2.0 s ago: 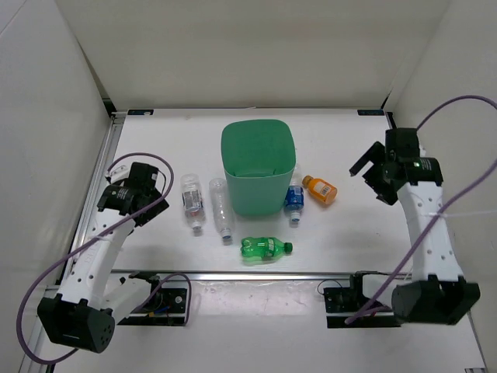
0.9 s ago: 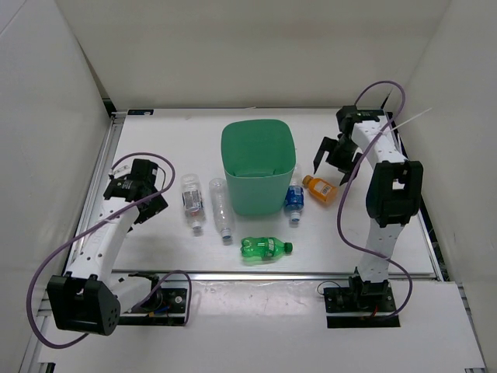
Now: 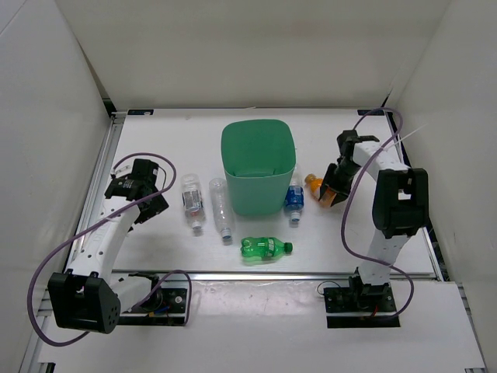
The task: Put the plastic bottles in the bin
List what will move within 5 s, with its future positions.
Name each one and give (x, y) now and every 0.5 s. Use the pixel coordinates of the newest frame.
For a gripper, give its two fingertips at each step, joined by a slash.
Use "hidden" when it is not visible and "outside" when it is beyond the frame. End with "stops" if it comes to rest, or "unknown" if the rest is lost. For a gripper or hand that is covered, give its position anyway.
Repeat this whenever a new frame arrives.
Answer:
orange bottle: (321, 190) (324, 175) (320, 166) (313, 162) (309, 157) (315, 154) (328, 111) (269, 135) (259, 172) hidden hidden
blue-label bottle: (294, 195) (296, 194) (295, 194) (294, 194) (294, 194) (294, 194) (294, 194) (296, 194) (304, 194) (308, 194) (309, 193)
robot's left gripper: (132, 227)/(156, 212) (134, 227)/(159, 213) (135, 227)/(160, 213) (136, 228)/(161, 215) (136, 230)/(161, 217) (136, 231)/(161, 218) (138, 230)/(164, 219) (143, 229)/(168, 219) (142, 226)/(168, 215) stops
robot's right gripper: (321, 200)/(332, 205) (317, 196)/(340, 208) (332, 131)/(349, 149) (320, 144)/(334, 163) (302, 151)/(315, 169) (308, 156)/(317, 169) (320, 93)/(330, 107) (260, 126)/(282, 134) (319, 131)/(340, 148) (303, 179)/(324, 192) (302, 187)/(317, 195)

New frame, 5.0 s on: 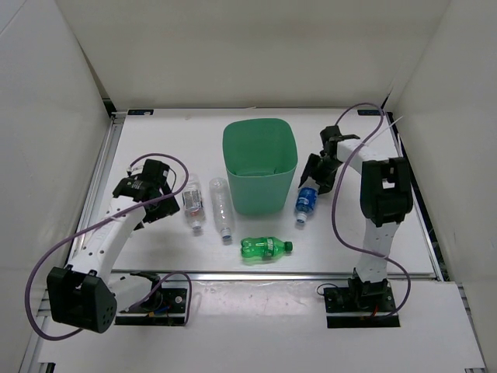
orange bottle: hidden hidden (248, 174) (250, 173) (250, 171) (250, 171) (250, 171) (248, 171) (256, 169) stops
blue-label bottle: (308, 195) (341, 127) (274, 128) (264, 173) (266, 173) (266, 173) (266, 173) hidden hidden hidden hidden
clear bottle with white label: (193, 202) (193, 202) (193, 202) (193, 202) (192, 195) (190, 175) (207, 110) (244, 145) (249, 169) stops
robot's left gripper: (143, 225)/(169, 214) (144, 226)/(170, 216) (145, 226)/(171, 215) (161, 199)/(186, 188) (180, 199)/(202, 190) (184, 195)/(201, 188) (179, 97)/(195, 85) (248, 114)/(274, 109) (186, 164)/(211, 154) (198, 201)/(218, 192) (210, 206)/(227, 197)
robot's right gripper: (301, 187)/(316, 195) (341, 110)/(354, 124) (262, 100)/(284, 105) (278, 100)/(307, 106) (295, 105)/(325, 112) (301, 111)/(329, 119) (306, 112)/(333, 122) (317, 114)/(344, 127) (317, 119)/(343, 132) stops

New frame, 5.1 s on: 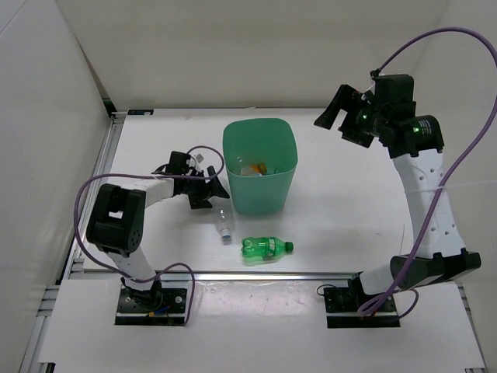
clear unlabelled bottle: (221, 208) (210, 188) (207, 116) (268, 146) (273, 148) (273, 148) (273, 148) (273, 148) (273, 148) hidden (273, 148)
green bottle: (265, 248) (265, 248) (265, 248) (265, 248) (265, 248) (265, 248) hidden (265, 252) (220, 189) (240, 150) (252, 159)
robot's left gripper: (212, 205)/(228, 197) (193, 199)/(203, 190) (193, 94)/(204, 86) (236, 122)/(256, 117) (143, 164)/(166, 148) (134, 202)/(159, 187) (137, 207)/(162, 194) (136, 209)/(162, 197) stops
robot's right gripper: (317, 122)/(342, 134) (321, 121)/(347, 135) (319, 123)/(344, 137) (319, 128)/(344, 142) (303, 180)/(325, 193) (266, 258)/(281, 233) (253, 249)/(265, 224) (256, 257)/(264, 239) (209, 197)/(221, 182) (242, 121)/(260, 113) (278, 119)/(307, 119)

